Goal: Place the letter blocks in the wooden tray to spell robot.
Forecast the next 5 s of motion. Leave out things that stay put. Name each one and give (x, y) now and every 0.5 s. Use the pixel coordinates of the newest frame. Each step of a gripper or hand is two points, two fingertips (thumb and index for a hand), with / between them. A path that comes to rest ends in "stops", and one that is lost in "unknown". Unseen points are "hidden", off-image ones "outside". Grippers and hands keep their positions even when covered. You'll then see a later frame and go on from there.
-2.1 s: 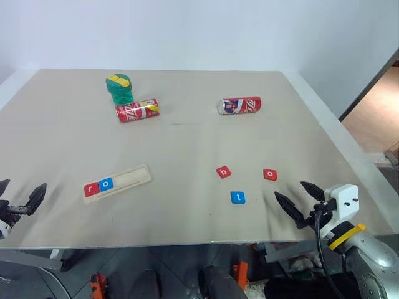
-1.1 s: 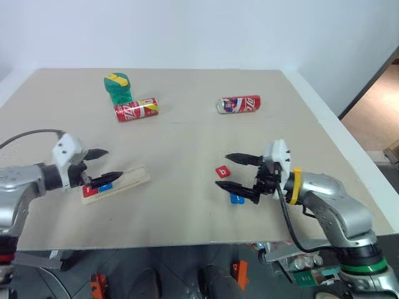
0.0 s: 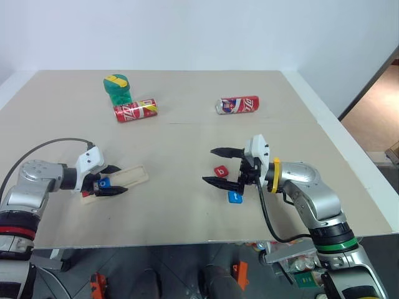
wooden tray: (114, 184) (163, 194) (181, 194) stops
red letter r block: (89, 189) (140, 193) (158, 191) stops
blue letter o block: (104, 184) (153, 192) (171, 191) stops
red letter b block: (224, 172) (224, 172) (224, 172) (224, 172) (226, 172) (230, 175) (245, 188) stops
blue letter t block: (238, 197) (238, 197) (238, 197) (238, 197) (238, 198) (240, 199) (240, 205) stops
left gripper: (122, 169)/(128, 189) (174, 181)/(175, 205) (191, 179)/(192, 204) (183, 170)/(188, 196) (166, 164)/(180, 189) (167, 171)/(181, 198) (172, 176)/(185, 204) (177, 180)/(189, 208) (184, 181)/(195, 212) (180, 181)/(191, 212) (180, 181)/(191, 212)
right gripper: (210, 151)/(202, 178) (220, 153)/(211, 179) (224, 151)/(212, 174) (225, 154)/(209, 168) (227, 165)/(214, 168) (231, 170)/(224, 176) (247, 175)/(237, 183) (258, 155)/(242, 172) (242, 175)/(243, 194) (244, 180)/(245, 185) (246, 175)/(247, 185)

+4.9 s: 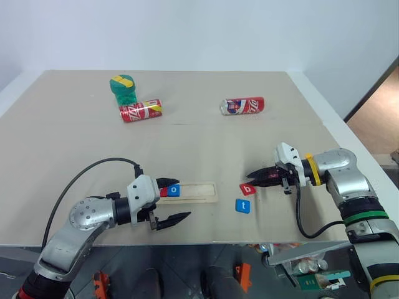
red letter b block: (247, 188) (247, 188) (247, 188) (247, 187) (247, 187) (247, 187) (246, 186) (223, 184) (193, 184) (186, 189) (183, 190)
left gripper: (180, 181)/(191, 212) (180, 181)/(191, 212) (178, 184)/(190, 215) (179, 181)/(191, 212) (179, 179)/(192, 208) (176, 177)/(191, 203) (177, 178)/(190, 206) (162, 178)/(176, 205) (143, 179)/(158, 204) (147, 182)/(163, 207) (146, 185)/(162, 209)
right gripper: (246, 176)/(246, 183) (244, 172)/(248, 194) (239, 176)/(242, 197) (241, 174)/(240, 195) (242, 175)/(241, 196) (242, 175)/(241, 196) (241, 179)/(239, 192) (218, 178)/(216, 190) (188, 178)/(186, 191) (181, 182)/(179, 195) (177, 183)/(176, 196)
human hand: outside outside (1, 213)/(3, 219) (1, 223)/(7, 229) (2, 219)/(10, 229) (1, 237)/(5, 242) outside outside outside outside outside

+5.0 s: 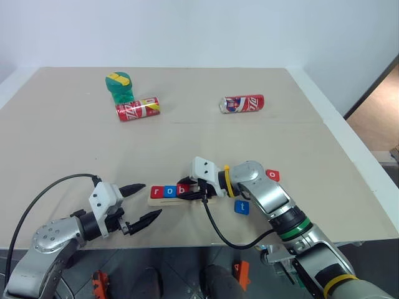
red letter o block: (272, 175) (272, 175) (277, 176) (280, 177) (278, 176) (238, 174) (230, 177) (228, 181) stops
left gripper: (146, 185)/(162, 209) (148, 183)/(165, 207) (162, 191)/(176, 223) (165, 186)/(178, 217) (166, 183)/(178, 214) (167, 184)/(179, 215) (166, 186)/(179, 217) (168, 186)/(181, 216) (170, 184)/(183, 213) (168, 184)/(181, 212) (165, 184)/(180, 211)
right gripper: (177, 183)/(176, 196) (177, 165)/(174, 192) (277, 156)/(262, 173) (279, 165)/(262, 169) (277, 170)/(269, 178) (239, 169)/(231, 176) (242, 154)/(228, 164) (244, 144)/(231, 162) (231, 163)/(227, 186) (230, 166)/(225, 185) (230, 169)/(223, 185)

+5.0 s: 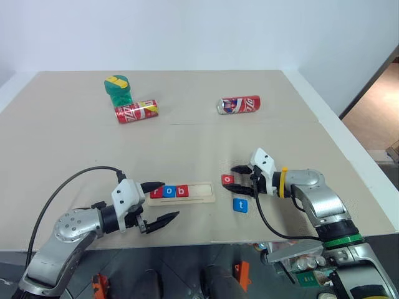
red letter o block: (228, 180) (221, 179) (198, 175) (194, 187) (193, 191) stops
blue letter t block: (240, 206) (240, 206) (240, 206) (240, 206) (240, 206) (243, 207) (243, 207) (247, 210) (231, 200) (208, 191) (206, 190)
left gripper: (165, 184)/(180, 211) (165, 183)/(180, 211) (149, 178)/(167, 201) (148, 178)/(168, 201) (148, 178)/(168, 200) (164, 189)/(179, 220) (175, 198)/(184, 233) (176, 198)/(184, 233) (171, 193)/(182, 224) (164, 186)/(179, 212) (163, 186)/(178, 214)
right gripper: (230, 169)/(223, 185) (225, 174)/(219, 184) (200, 169)/(198, 182) (195, 180)/(194, 194) (191, 179)/(192, 201) (213, 147)/(206, 172) (233, 184)/(225, 210) (242, 201)/(236, 216) (225, 193)/(221, 206) (201, 184)/(199, 197) (199, 183)/(199, 197)

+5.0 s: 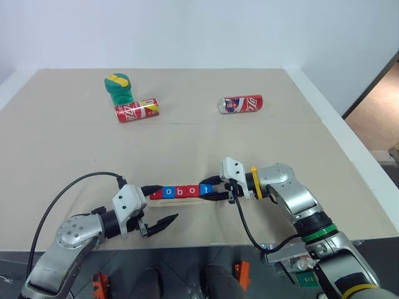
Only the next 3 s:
right gripper: (199, 183)/(199, 197) (199, 181)/(198, 194) (201, 180)/(199, 193) (207, 179)/(206, 188) (214, 177)/(212, 181) (215, 179)/(214, 181) (211, 186)/(210, 189)

